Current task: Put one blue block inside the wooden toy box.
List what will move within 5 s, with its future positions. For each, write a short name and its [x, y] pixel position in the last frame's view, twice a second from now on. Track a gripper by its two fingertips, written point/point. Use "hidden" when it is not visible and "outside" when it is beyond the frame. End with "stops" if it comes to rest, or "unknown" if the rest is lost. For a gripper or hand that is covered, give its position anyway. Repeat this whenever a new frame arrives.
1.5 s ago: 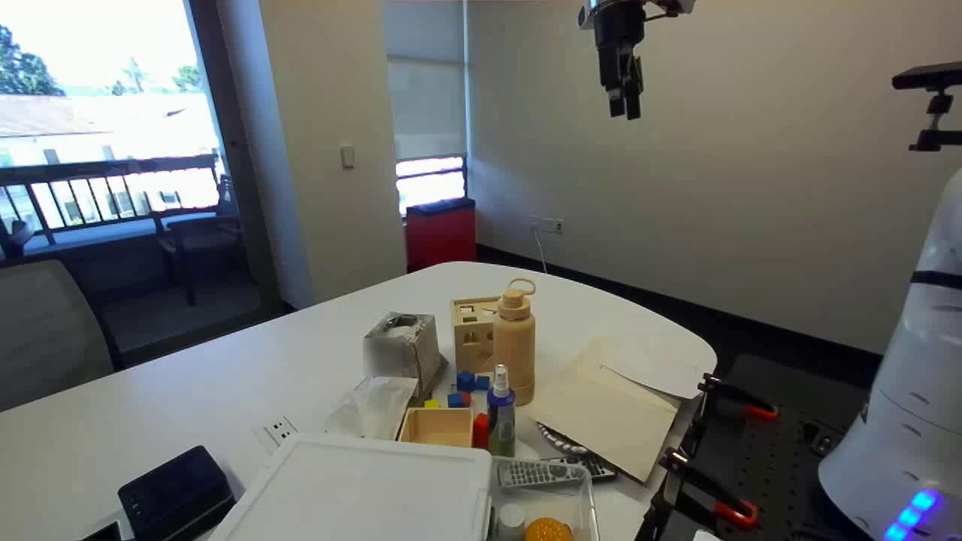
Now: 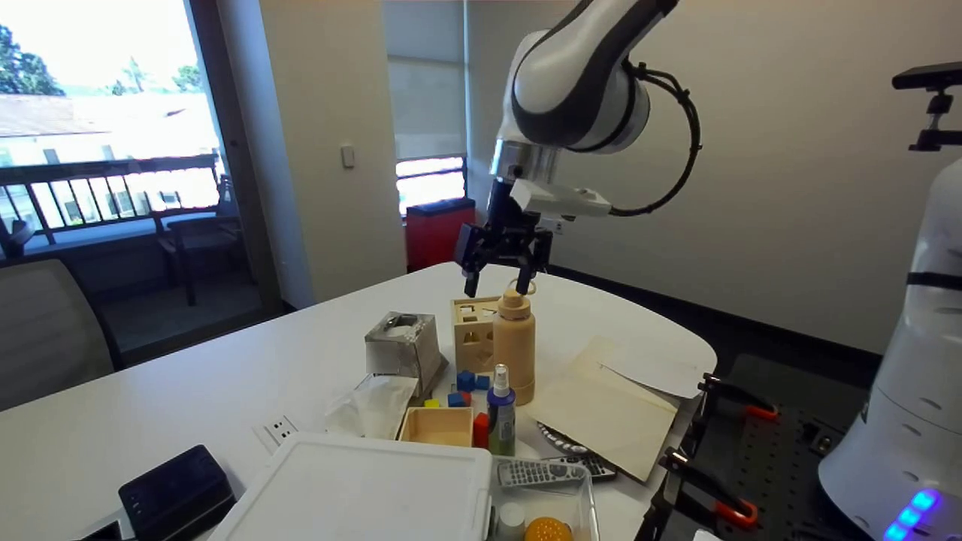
blue rectangular block: [454, 404] [454, 404] [454, 404] [454, 404] [454, 404] [454, 404] [454, 404] [454, 404] [452, 404] [447, 382] [441, 344]
gripper: [518, 292]/[472, 294] [500, 330]/[457, 339] [474, 346]/[430, 356] [464, 360]/[420, 366] [468, 361]/[425, 366] [471, 371]/[430, 377] [470, 384]/[429, 392] [471, 390]/[432, 399] [460, 399]/[444, 403] [455, 394]/[440, 397] [435, 355]/[419, 356]

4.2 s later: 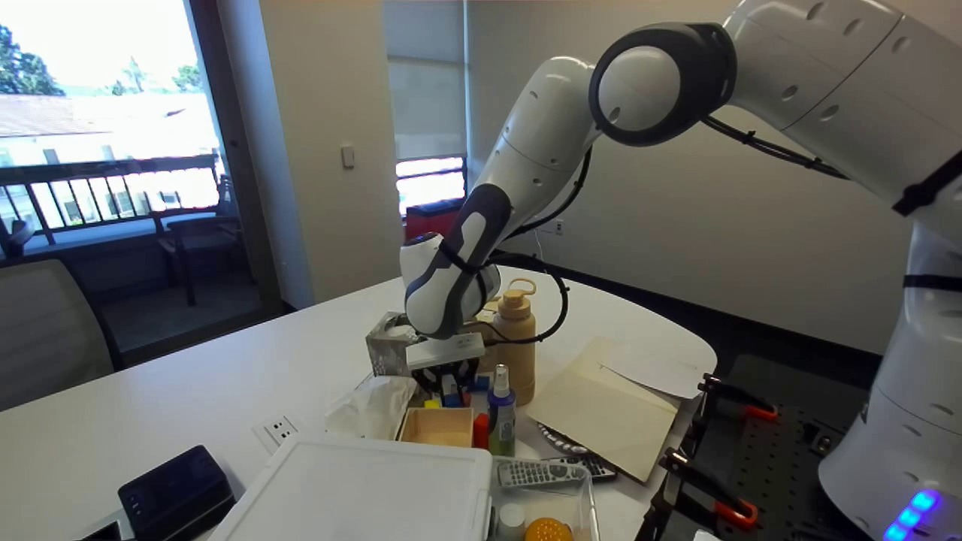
blue rectangular block: [451, 404] [444, 367] [438, 329] [442, 294] [455, 285] [462, 295] [466, 303] [469, 308] [471, 310] [471, 316] hidden
gripper: [459, 399]/[445, 403] [446, 381]/[431, 384] [434, 332]/[419, 334] [448, 282]/[434, 283] [461, 274]/[448, 276] [466, 288]/[454, 289] [470, 296]/[458, 298] [474, 301]/[462, 302] [477, 301]/[464, 303] [477, 307]/[465, 309] [478, 312]/[463, 313]

